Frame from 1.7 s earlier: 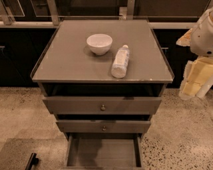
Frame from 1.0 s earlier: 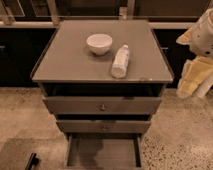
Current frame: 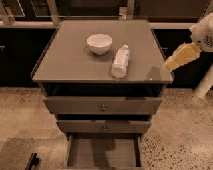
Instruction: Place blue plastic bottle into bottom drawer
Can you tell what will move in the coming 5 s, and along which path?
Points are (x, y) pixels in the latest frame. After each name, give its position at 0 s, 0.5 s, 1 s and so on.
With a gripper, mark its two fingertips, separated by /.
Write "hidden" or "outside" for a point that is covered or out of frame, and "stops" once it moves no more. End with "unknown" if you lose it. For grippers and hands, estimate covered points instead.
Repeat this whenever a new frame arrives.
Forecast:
robot gripper with yellow fingers: (164, 69)/(173, 56) (166, 69)/(176, 56) (157, 69)/(166, 56) (141, 68)/(150, 56) (127, 65)/(136, 54) (119, 64)/(127, 53) (119, 67)/(127, 56) (116, 70)/(125, 60) (114, 68)/(123, 57) (110, 65)/(119, 55) (106, 62)/(116, 53)

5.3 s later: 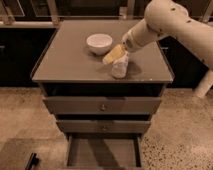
blue-labeled plastic bottle: (121, 62) (123, 62) (125, 61) (126, 61) (126, 61) (129, 59) (132, 57) (134, 56) (136, 56) (140, 54) (149, 57)
robot gripper with yellow fingers: (104, 61)/(115, 52) (110, 62)/(121, 53) (114, 63)/(124, 54) (115, 63)/(125, 54) (115, 63)/(126, 54) (117, 62)/(131, 55) (122, 59)/(137, 54) (125, 59)/(138, 53) (127, 58)/(139, 51) (132, 57)/(143, 49) (141, 59)/(150, 50)

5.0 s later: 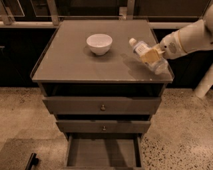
blue-labeled plastic bottle: (149, 57) (150, 65) (147, 70) (143, 75) (139, 85) (143, 92) (149, 98) (153, 104) (151, 111) (148, 132) (143, 145)
robot gripper with yellow fingers: (141, 59)/(150, 50) (142, 68)/(150, 58) (140, 72)/(147, 62) (137, 78)/(144, 67) (133, 90)/(142, 78) (137, 98)/(147, 86) (143, 103)/(154, 93) (146, 109)/(157, 99) (145, 117)/(156, 107) (143, 138)/(153, 129) (139, 149)/(148, 143)

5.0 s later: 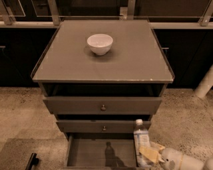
blue-labeled plastic bottle: (143, 145) (138, 147) (136, 149) (135, 150) (135, 152) (131, 153) (127, 153) (125, 152) (123, 150) (123, 150) (122, 150)
robot gripper with yellow fingers: (139, 149)/(148, 143) (135, 150)/(144, 145) (134, 151)/(142, 147) (134, 151)/(141, 148) (134, 151)/(140, 149) (130, 151)/(136, 149) (126, 151)/(132, 149) (124, 149)/(129, 147) (121, 147)/(127, 145) stops

